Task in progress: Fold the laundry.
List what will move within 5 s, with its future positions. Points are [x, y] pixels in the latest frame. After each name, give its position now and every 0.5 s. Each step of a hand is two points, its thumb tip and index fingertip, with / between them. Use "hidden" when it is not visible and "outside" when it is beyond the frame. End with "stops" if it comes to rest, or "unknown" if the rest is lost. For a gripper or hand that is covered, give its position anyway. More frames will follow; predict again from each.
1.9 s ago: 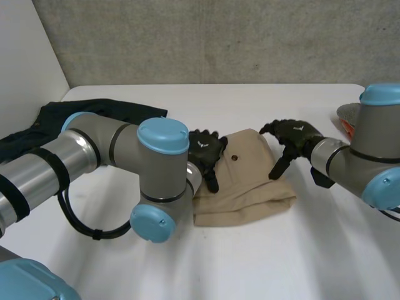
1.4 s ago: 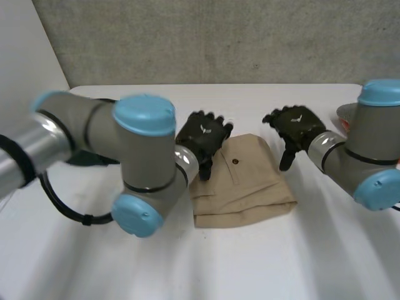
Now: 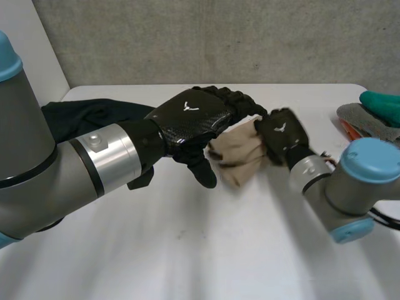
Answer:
tan shorts: [245, 151] [362, 24] [386, 105] [385, 112] stops
dark green shorts: [88, 130] [88, 130] [88, 130] [88, 130] [88, 130] [88, 130] [129, 152] [180, 180] [232, 208] [242, 214] [242, 213]
left robot hand: [211, 185]/[266, 114] [205, 178]/[258, 104] [207, 181]/[261, 107] [207, 182]/[262, 109] [156, 145]/[192, 81] [105, 107]/[122, 52] [122, 122]/[142, 67] [157, 150]/[186, 91] [191, 178]/[229, 116] [175, 224]/[208, 168] [155, 253]/[176, 210]
right robot hand: [269, 157]/[256, 125] outside outside outside outside [279, 154]/[262, 92] [290, 161]/[274, 101] [303, 171]/[289, 113] [317, 180]/[304, 125] [318, 183]/[306, 129] [317, 186]/[304, 131]

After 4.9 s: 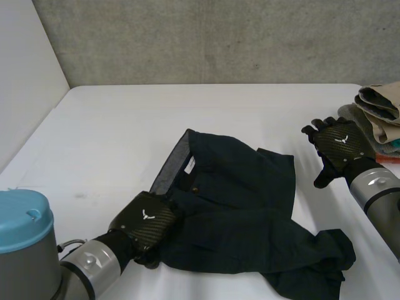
dark green shorts: [242, 214] [223, 205] [199, 195] [196, 193] [188, 189] [200, 168] [198, 93] [207, 142] [208, 183] [208, 195] [208, 194]
left robot hand: [153, 265]/[178, 216] [193, 216]/[222, 171] [240, 169]/[279, 123] [163, 226]/[184, 173] [146, 273]/[167, 213] [154, 204]/[171, 165] outside [146, 59]/[154, 35] [145, 103]/[155, 53] [142, 247]/[163, 188] [139, 284]/[160, 232]
right robot hand: [317, 185]/[304, 130] [327, 181]/[316, 126] [339, 175]/[332, 119] [301, 205]/[274, 153] [273, 208]/[252, 178] [279, 184]/[263, 156] outside [295, 75]/[283, 45] [286, 124]/[268, 78] [301, 217]/[268, 168] [304, 227]/[277, 193]

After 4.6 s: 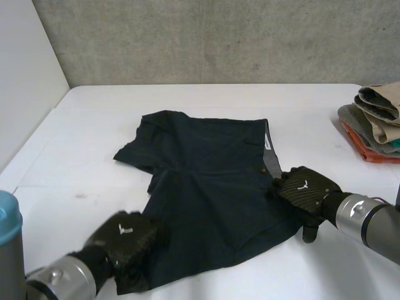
dark green shorts: [208, 195] [208, 194] [214, 201] [214, 191] [214, 187] [209, 16] [206, 126] [210, 205] [216, 198] [221, 172] [223, 161]
left robot hand: [141, 287]/[166, 230] [138, 284]/[159, 232] [127, 271]/[150, 234] [135, 211]/[154, 179] [141, 206]/[160, 179] outside [141, 202]/[156, 171] [127, 273]/[148, 239] [137, 225]/[156, 184] [153, 143]/[169, 95] [161, 123]/[174, 67]
right robot hand: [308, 240]/[270, 193] [302, 224]/[279, 194] [311, 247]/[288, 219] [315, 254]/[285, 200] [290, 223]/[270, 191] outside [270, 185]/[253, 159] [304, 260]/[279, 233] [306, 221]/[286, 184] [298, 149]/[287, 100] [300, 143]/[293, 98]

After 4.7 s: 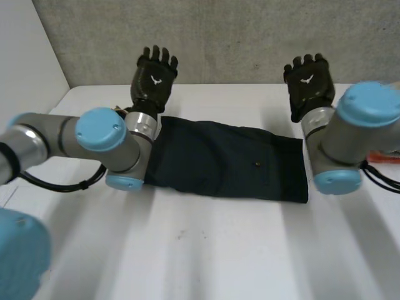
dark green shorts: [224, 161] [223, 160] [240, 164] [228, 163] [218, 173] [217, 176] [216, 176] [216, 176] [213, 174] [212, 167] [248, 112]
left robot hand: [160, 110]/[174, 59] [162, 132]/[173, 73] [162, 147]/[171, 82] [159, 138]/[167, 70] [176, 135]/[185, 71] [185, 143]/[203, 79] [191, 154]/[219, 88] [196, 165]/[236, 97] [194, 165]/[234, 96] [192, 164]/[232, 96] [189, 159]/[229, 90]
right robot hand: [295, 120]/[288, 67] [303, 158]/[296, 119] [332, 183]/[321, 155] [224, 188]/[206, 166] [238, 155]/[232, 118] [248, 161]/[241, 115] [245, 178]/[234, 128] [242, 196]/[227, 140] [236, 202]/[219, 149] [231, 193]/[216, 150] [268, 128]/[255, 94]

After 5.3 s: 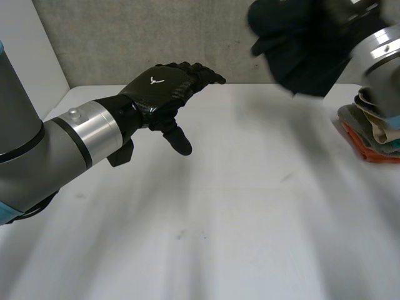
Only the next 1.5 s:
tan shorts: [384, 111] [383, 114] [386, 119] [385, 121]
dark green shorts: [303, 41] [384, 72] [387, 90] [385, 97]
left robot hand: [187, 152]/[224, 81] [189, 159]/[227, 89] [193, 164]/[231, 95] [193, 165]/[232, 96]

